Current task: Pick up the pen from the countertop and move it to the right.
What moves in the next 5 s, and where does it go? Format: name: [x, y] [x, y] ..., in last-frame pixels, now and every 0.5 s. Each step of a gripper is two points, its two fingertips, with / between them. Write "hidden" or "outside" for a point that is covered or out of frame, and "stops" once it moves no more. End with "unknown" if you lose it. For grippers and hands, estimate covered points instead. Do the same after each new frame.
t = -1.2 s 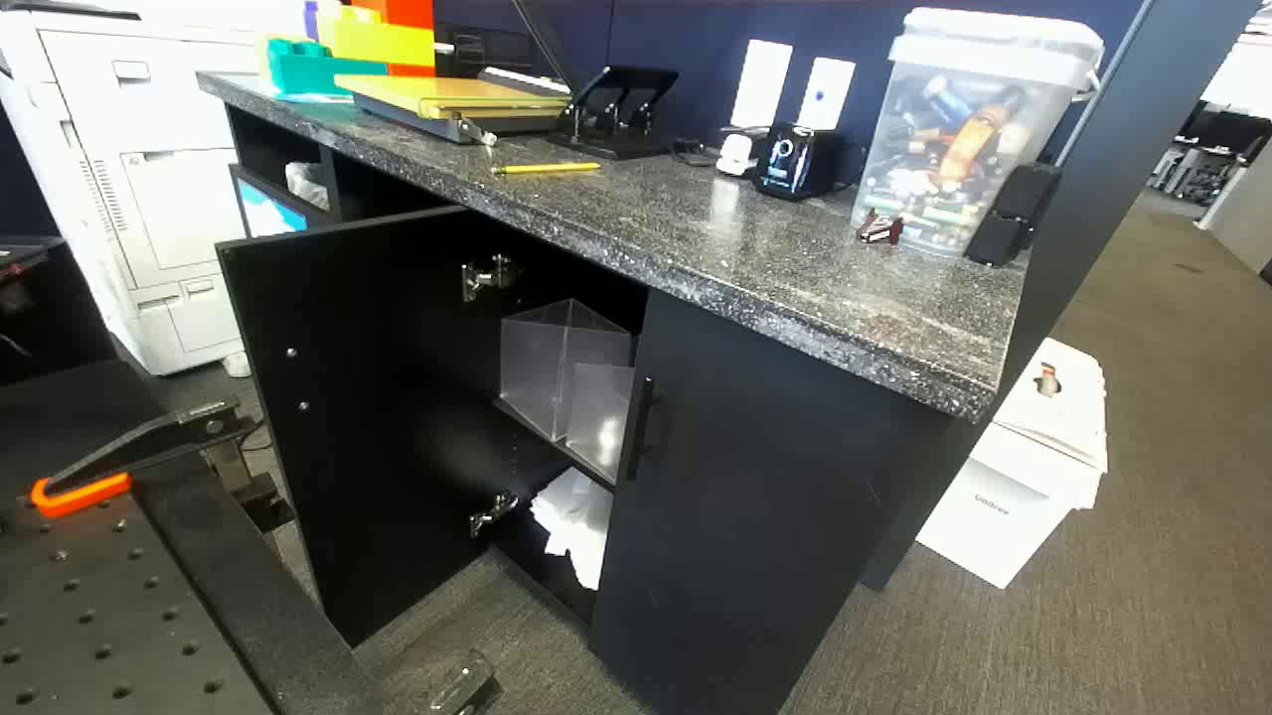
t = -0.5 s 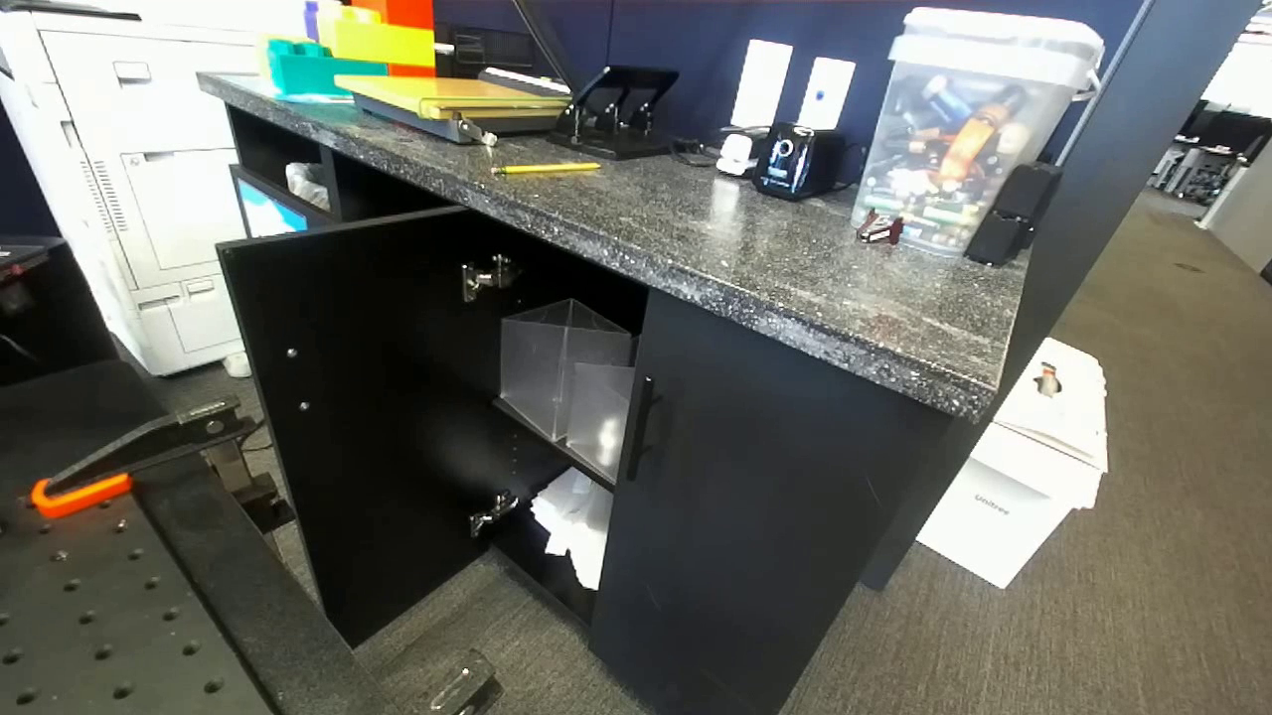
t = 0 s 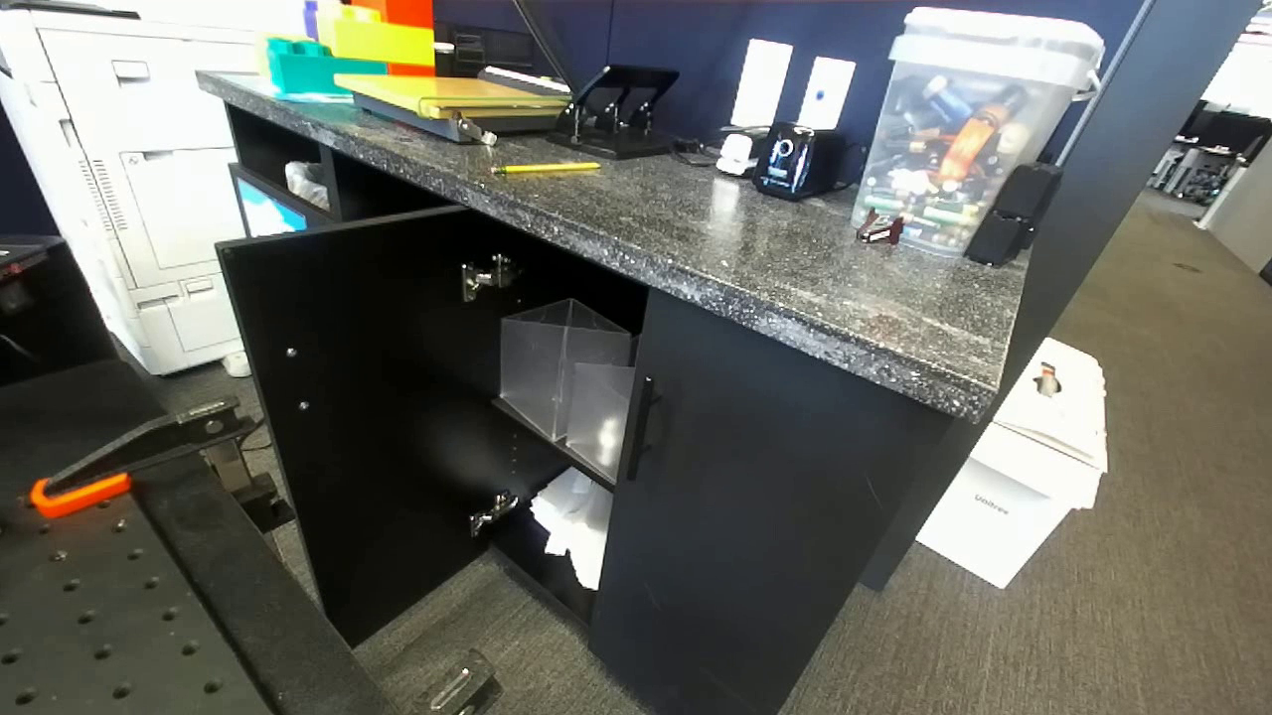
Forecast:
yellow pencil: [547, 169] [547, 169] [547, 169] [548, 170] [555, 173] [558, 164] [606, 125] [728, 150] [810, 210] [837, 250] [861, 284]
gripper: outside [539, 46]/[501, 13] [545, 132]/[512, 103] [555, 174]/[523, 147] [551, 183]/[535, 171] [538, 172]/[535, 170] [581, 113]/[578, 111] [715, 140]/[711, 138] [816, 226]/[812, 223] [835, 281]/[832, 278] [824, 284]/[811, 270]

